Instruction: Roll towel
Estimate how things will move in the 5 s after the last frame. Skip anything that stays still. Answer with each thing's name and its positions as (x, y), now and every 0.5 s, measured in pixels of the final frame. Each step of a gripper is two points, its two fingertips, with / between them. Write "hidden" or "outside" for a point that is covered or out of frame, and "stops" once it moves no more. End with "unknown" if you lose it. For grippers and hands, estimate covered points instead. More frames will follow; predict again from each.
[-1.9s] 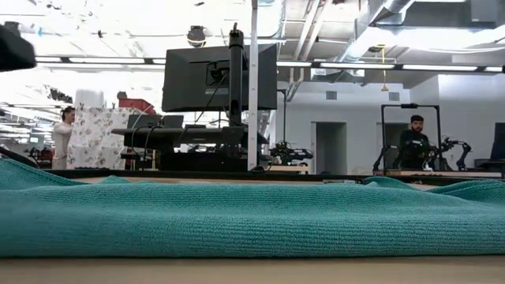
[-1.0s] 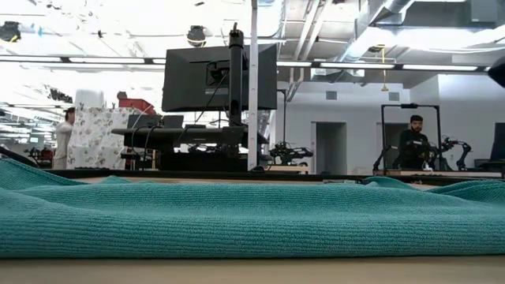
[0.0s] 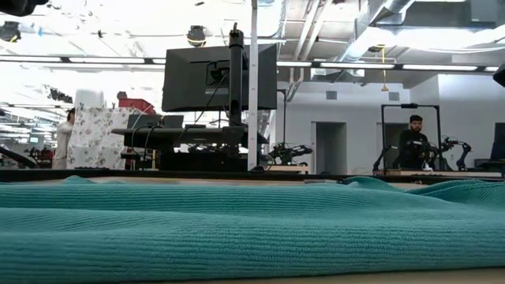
teal towel: (248, 226) (248, 227) (248, 227) (248, 227) (248, 227) (248, 227) (248, 227) (249, 228) (250, 210) (252, 161) (252, 146)
robot's right gripper: outside outside outside/(480, 219) outside/(468, 219) outside/(467, 220) outside/(464, 221) outside/(465, 224) outside outside outside outside

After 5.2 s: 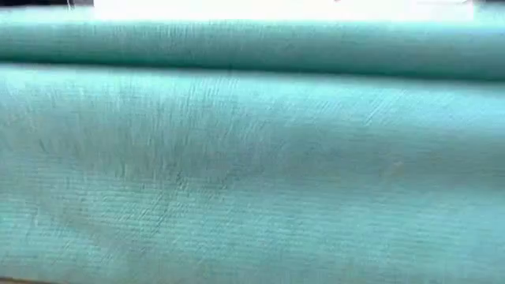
teal towel: (252, 148) (249, 213) (252, 213) (252, 215) (251, 221) (250, 228) stops
robot's left gripper: outside outside outside outside outside outside (118, 38)/(110, 7) outside outside outside outside
robot's right gripper: outside outside outside outside/(462, 26) outside outside outside outside outside outside outside

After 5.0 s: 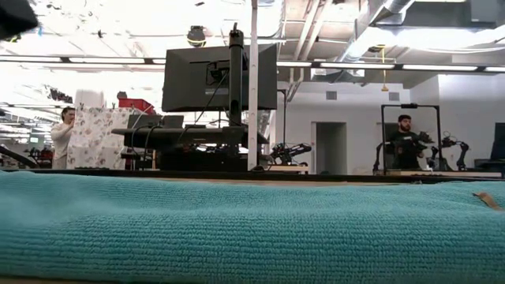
teal towel: (249, 230) (249, 230) (249, 230) (248, 230) (247, 230) (248, 230) (248, 231) (250, 199) (252, 158) (255, 154) (259, 189)

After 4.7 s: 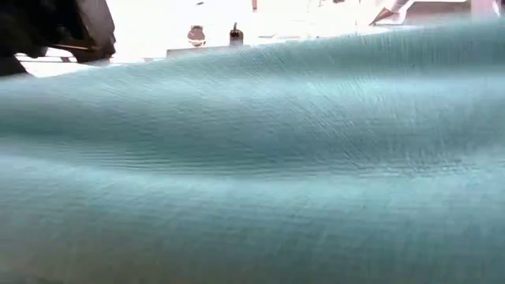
teal towel: (257, 164) (260, 205) (263, 200) (265, 195) (268, 191) (260, 199) (260, 197) (260, 191) (260, 186) (260, 180) (260, 180)
robot's left gripper: outside outside (13, 127)/(13, 127) (78, 156)/(78, 156) (95, 165)/(84, 160) (108, 102)/(92, 84) (70, 155)/(52, 142) (140, 174)/(137, 170) (164, 146)/(165, 141) (172, 45)/(172, 42) (156, 11)/(156, 7)
robot's right gripper: outside outside outside outside outside outside/(482, 41) outside (415, 186)/(415, 186) (371, 133)/(371, 133) (363, 11)/(363, 11) (396, 30)/(396, 30)

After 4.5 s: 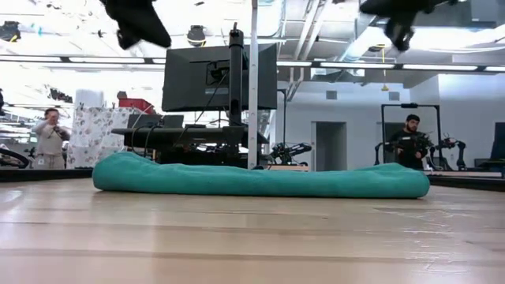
robot's left gripper: (172, 45)/(172, 42) (156, 11)/(156, 7) (160, 11)/(160, 7) outside outside (122, 37)/(118, 33) (125, 61)/(122, 58) stops
robot's right gripper: (363, 11)/(363, 11) (396, 30)/(396, 30) (391, 80)/(391, 80) (391, 88)/(391, 88) (389, 94)/(389, 94) stops

